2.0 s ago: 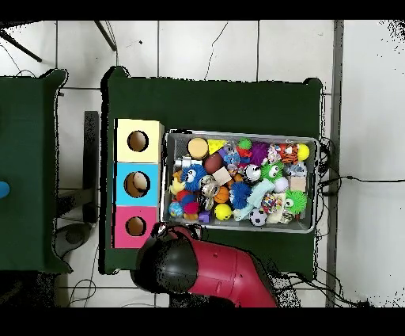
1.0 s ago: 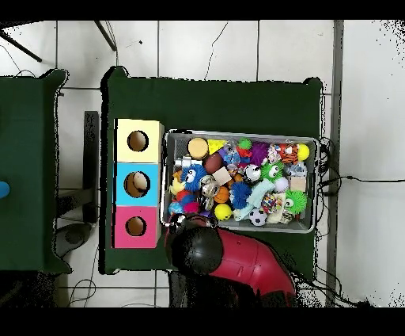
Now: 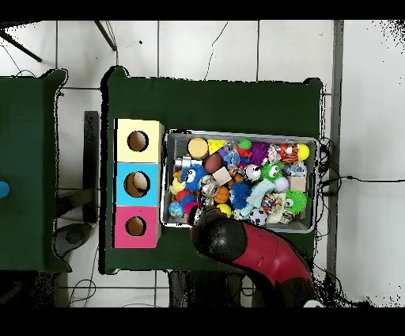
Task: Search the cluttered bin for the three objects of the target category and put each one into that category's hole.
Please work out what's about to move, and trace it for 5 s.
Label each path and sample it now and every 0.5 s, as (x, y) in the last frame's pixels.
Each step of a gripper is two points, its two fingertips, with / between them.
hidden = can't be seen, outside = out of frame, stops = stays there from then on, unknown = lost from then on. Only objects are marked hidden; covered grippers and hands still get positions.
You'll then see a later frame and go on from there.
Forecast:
gripper: (202, 210)/(215, 213) (213, 202)/(226, 205) (218, 197)/(231, 200) (235, 189)/(248, 191) (255, 178)/(269, 182) (253, 176)/(267, 179) (242, 180)/(255, 182) (246, 179)/(259, 181) (271, 178)/(283, 181) (279, 191)/(291, 195) (267, 202)/(279, 205)

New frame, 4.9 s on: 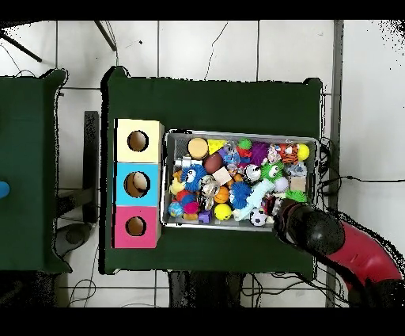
gripper: (270, 200)/(283, 204) (256, 205)/(267, 208) (254, 203)/(266, 205) (280, 199)/(292, 202) (282, 192)/(296, 195) (266, 188)/(280, 189) (270, 188)/(283, 188) (286, 186)/(300, 188) (276, 192)/(289, 194) (267, 201)/(280, 203) (264, 205)/(276, 206)

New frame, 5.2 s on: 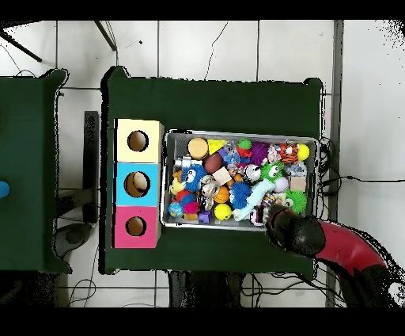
gripper: (261, 207)/(273, 208) (257, 211)/(268, 212) (273, 218)/(285, 219) (282, 212)/(295, 213) (269, 207)/(282, 206) (272, 204)/(285, 204) (280, 199)/(292, 199) (271, 202)/(283, 202) (267, 206)/(279, 206) (266, 205)/(278, 205) (263, 204)/(275, 204)

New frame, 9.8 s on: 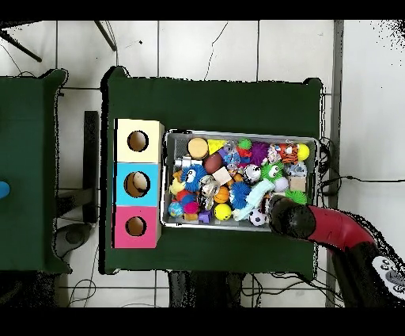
multicoloured patterned ball: (271, 205) (271, 205) (271, 204) (270, 202) (271, 198) (270, 197) (263, 198) (258, 197) (243, 198) hidden hidden
gripper: (268, 200)/(278, 200) (273, 199)/(273, 199) (273, 199)/(273, 199) (275, 195)/(275, 195) (277, 189)/(277, 189) (275, 188)/(275, 188) (270, 191)/(270, 191) (264, 192)/(264, 192) (248, 189)/(248, 189) (229, 190)/(229, 190) (230, 194)/(230, 194)

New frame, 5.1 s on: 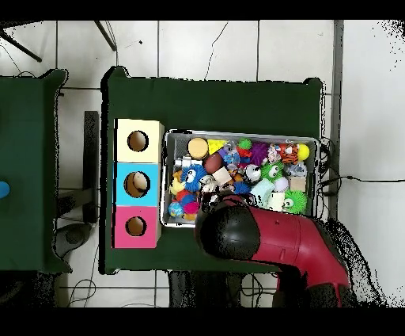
multicoloured patterned ball: hidden hidden hidden hidden hidden hidden (173, 213) (165, 214) (163, 215) (162, 218) (160, 220)
gripper: (231, 194)/(231, 194) (231, 196)/(231, 196) (220, 199)/(220, 199) (209, 200)/(209, 200) (196, 202)/(196, 202) (185, 206)/(185, 206) (176, 210)/(176, 210) (165, 214)/(165, 214) (164, 214)/(164, 214) (164, 217)/(164, 217) (157, 221)/(157, 221)

